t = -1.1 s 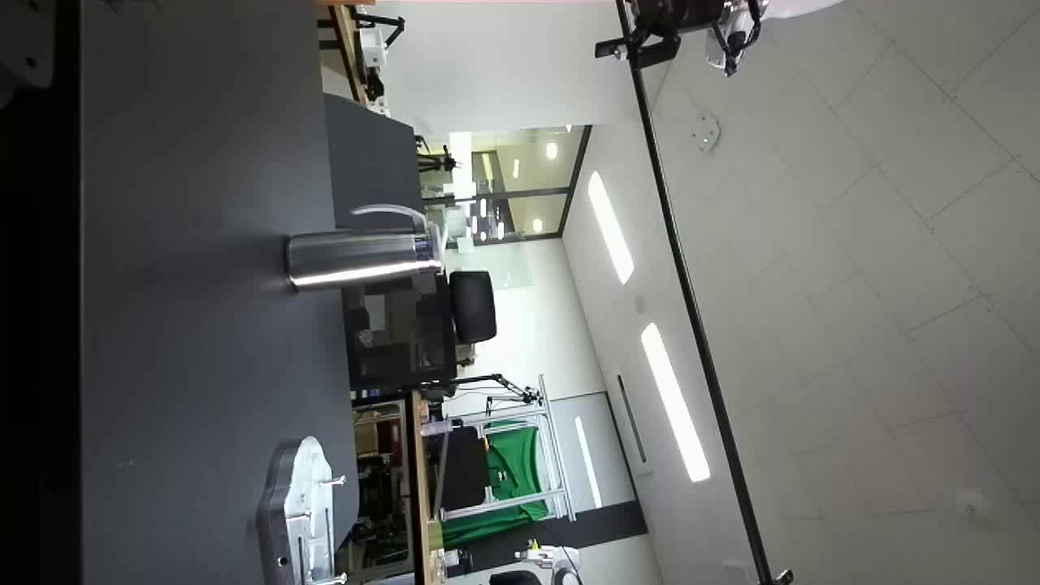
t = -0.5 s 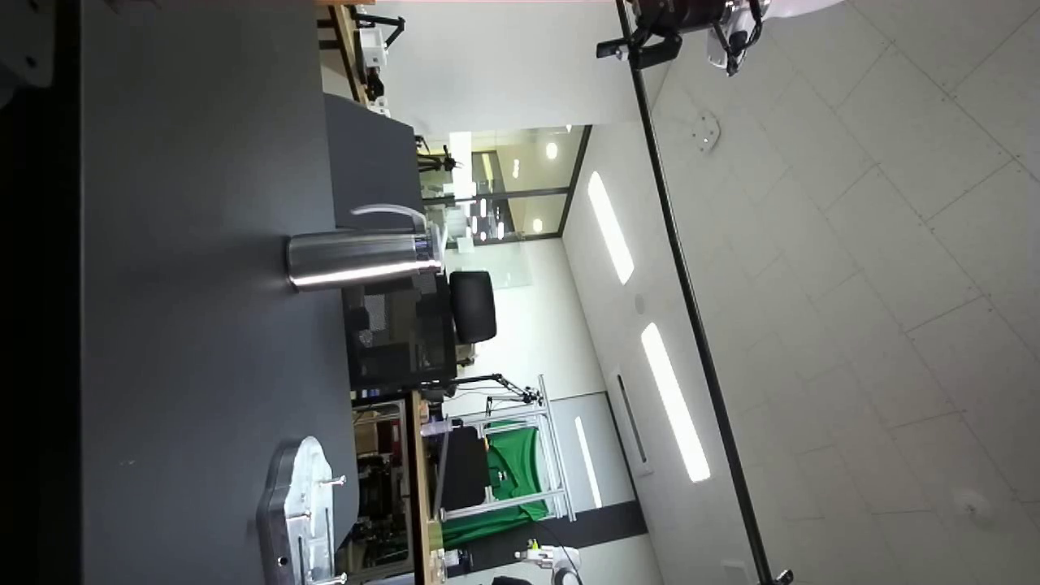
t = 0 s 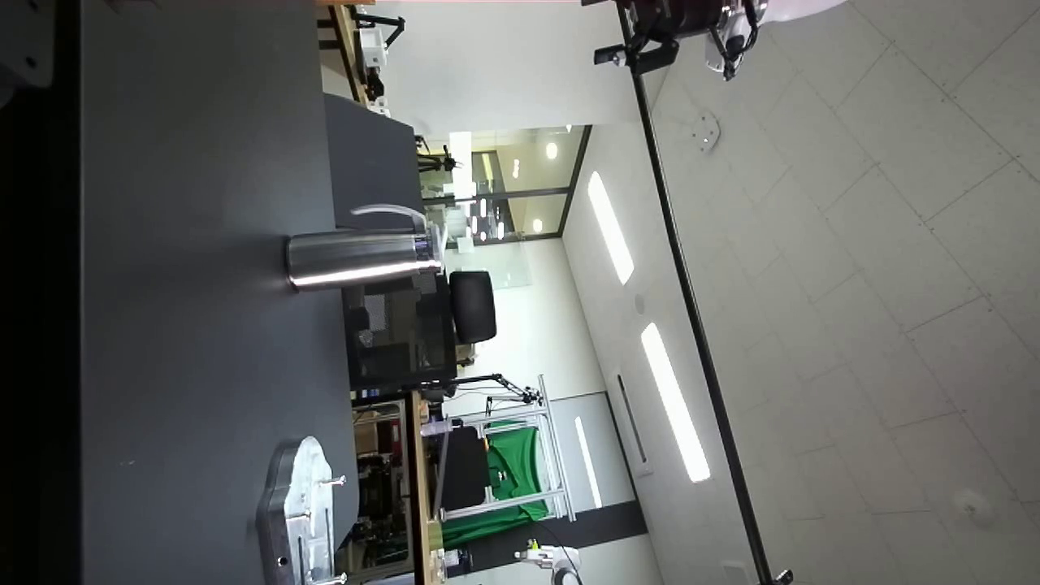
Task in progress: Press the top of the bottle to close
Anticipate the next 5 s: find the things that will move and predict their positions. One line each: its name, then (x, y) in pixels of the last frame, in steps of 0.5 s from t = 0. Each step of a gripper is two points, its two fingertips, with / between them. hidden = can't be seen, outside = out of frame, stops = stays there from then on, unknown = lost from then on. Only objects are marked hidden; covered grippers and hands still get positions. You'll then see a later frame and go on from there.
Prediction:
gripper: (595, 57)/(582, 2) (546, 170)/(532, 123) (501, 240)/(492, 217) (478, 240)/(476, 234) (476, 235)/(474, 230) (472, 231)/(470, 228) (459, 233)/(457, 230) (446, 235)/(445, 232) (444, 236)/(442, 232) (442, 240)/(441, 235) (454, 224)/(450, 210)

